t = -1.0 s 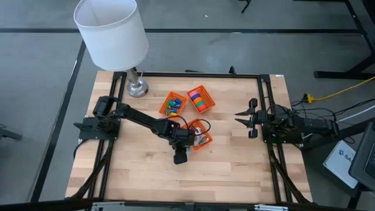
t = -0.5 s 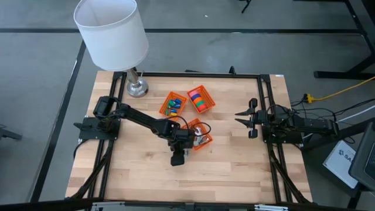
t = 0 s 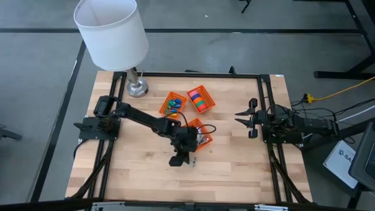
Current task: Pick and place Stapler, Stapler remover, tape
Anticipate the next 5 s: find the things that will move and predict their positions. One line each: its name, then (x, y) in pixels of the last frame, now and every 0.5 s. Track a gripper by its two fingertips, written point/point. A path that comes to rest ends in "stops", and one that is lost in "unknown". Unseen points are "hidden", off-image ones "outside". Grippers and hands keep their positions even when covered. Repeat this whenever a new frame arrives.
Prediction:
small metal staple remover: (193, 161) (194, 153) (196, 144) (197, 135) (198, 134) stops
robot's left gripper: (189, 163)/(189, 163) (202, 152)/(202, 152) (201, 140)/(201, 140) (193, 134)/(193, 134) (196, 133)/(196, 134) (197, 129)/(197, 130) (187, 128)/(187, 129) (170, 125)/(170, 125) (162, 123)/(162, 123) (156, 122)/(156, 122) (153, 118)/(153, 118)

